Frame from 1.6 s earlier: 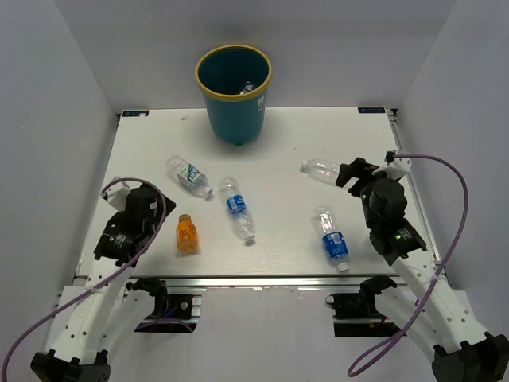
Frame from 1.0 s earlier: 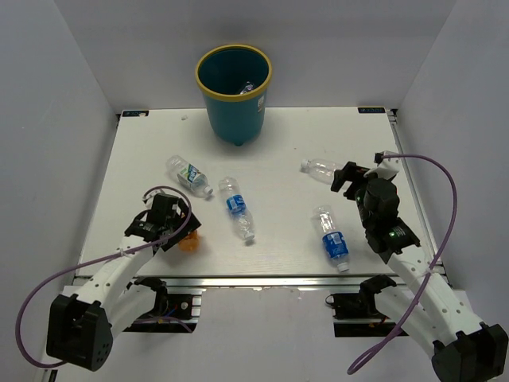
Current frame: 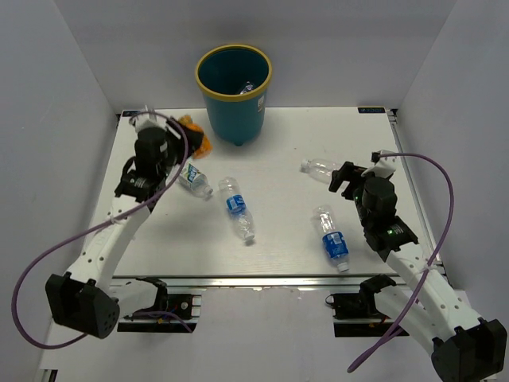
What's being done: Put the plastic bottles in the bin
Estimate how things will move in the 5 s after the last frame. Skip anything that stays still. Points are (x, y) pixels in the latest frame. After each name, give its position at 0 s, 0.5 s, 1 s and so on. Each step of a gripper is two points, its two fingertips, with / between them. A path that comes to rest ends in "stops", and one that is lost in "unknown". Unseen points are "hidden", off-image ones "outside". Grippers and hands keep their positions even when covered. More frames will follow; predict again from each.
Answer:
clear bottle with blue label: (237, 209) (237, 209) (237, 209) (240, 206) (242, 203) (244, 151) (245, 62) (252, 72) (227, 83) (230, 82) (236, 79)
clear bottle with green and white label: (189, 177) (189, 177) (189, 177) (189, 177) (189, 177) (189, 177) (189, 177) (189, 177) (189, 177) (191, 159) (193, 140)
robot's left gripper: (187, 145)/(201, 133) (218, 42)/(237, 33) (210, 58)/(233, 49) (155, 153)/(174, 134) (145, 179)/(161, 157) (140, 180)/(156, 158) (147, 183)/(162, 162) (156, 180)/(172, 162) (167, 176)/(183, 158) (175, 176)/(190, 159) (180, 169)/(191, 158)
robot's right gripper: (334, 171)/(360, 176) (304, 179)/(326, 177) (262, 191)/(282, 180) (222, 194)/(241, 181) (233, 198)/(244, 192) (218, 95)/(233, 86) (235, 43)/(250, 35) (238, 45)/(263, 33) (235, 27)/(263, 8) (274, 170)/(296, 159) (298, 178)/(322, 173)

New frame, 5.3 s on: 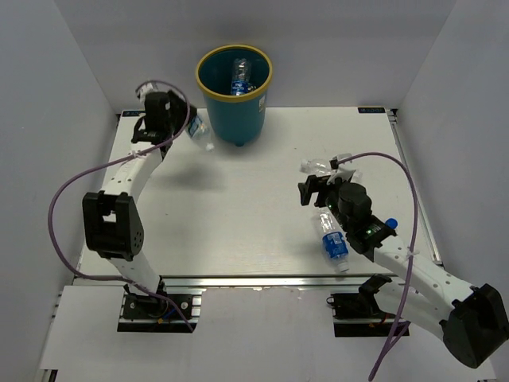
clear bottle with green and white label: (195, 127) (222, 41) (252, 73) stops
clear bottle with blue label: (332, 238) (332, 238) (332, 238) (332, 239) (315, 222) (266, 114) (238, 57) (232, 60) (228, 71) (224, 80) (223, 83)
robot's left gripper: (183, 119)/(195, 108) (205, 21)/(218, 10) (215, 35)/(233, 23) (173, 94)/(195, 80) (153, 168)/(173, 151) (143, 171)/(164, 152) (145, 175)/(166, 157) (147, 174)/(168, 157) (151, 176)/(172, 160) (155, 177)/(175, 162) (159, 176)/(180, 162)
robot's right gripper: (299, 183)/(324, 179) (302, 191)/(326, 187) (312, 206)/(338, 204) (317, 224)/(340, 222) (311, 217)/(324, 216) (252, 100)/(265, 94) (225, 49)/(238, 41) (223, 50)/(239, 41) (220, 58)/(243, 46) (277, 61)/(305, 50) (321, 162)/(338, 147)

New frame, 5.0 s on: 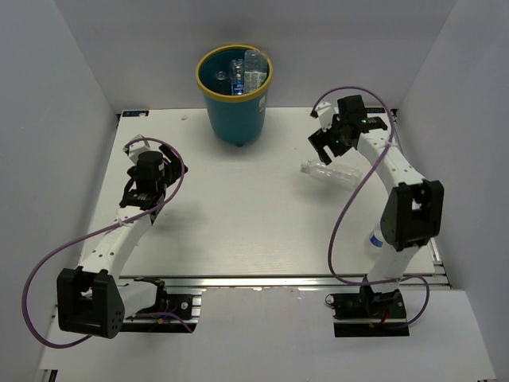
clear unlabelled bottle: (332, 174) (332, 174) (320, 154) (277, 77) (236, 55) (229, 56) (234, 83) (235, 91) stops
robot's right gripper: (321, 159)/(339, 145) (322, 177)/(334, 160) (311, 163)/(320, 153) (262, 80)/(274, 69) (228, 58)/(239, 49) (218, 54)/(231, 45) (218, 62)/(239, 51) (228, 62)/(250, 51) (350, 148)/(381, 155) (381, 209)/(410, 222) (380, 214)/(402, 225)

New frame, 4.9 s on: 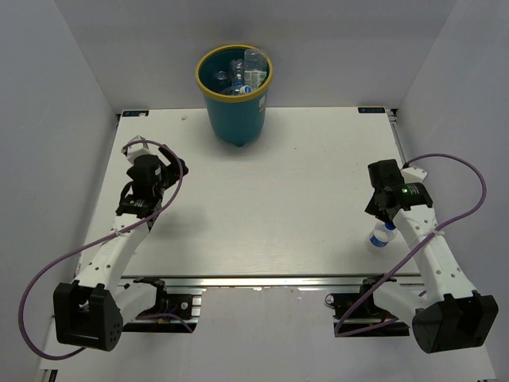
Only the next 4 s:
bottle with blue cap: (383, 234) (385, 236) (387, 231) (333, 156) (261, 82) (236, 58) (228, 74) (227, 80) (227, 80)
robot's right gripper: (380, 214)/(403, 225) (386, 227)/(401, 235) (390, 226)/(400, 231) (347, 160)/(357, 161) (260, 74)/(270, 70) (241, 60)/(251, 57) (226, 66)/(251, 59) (245, 54)/(274, 45) (313, 172)/(339, 172)

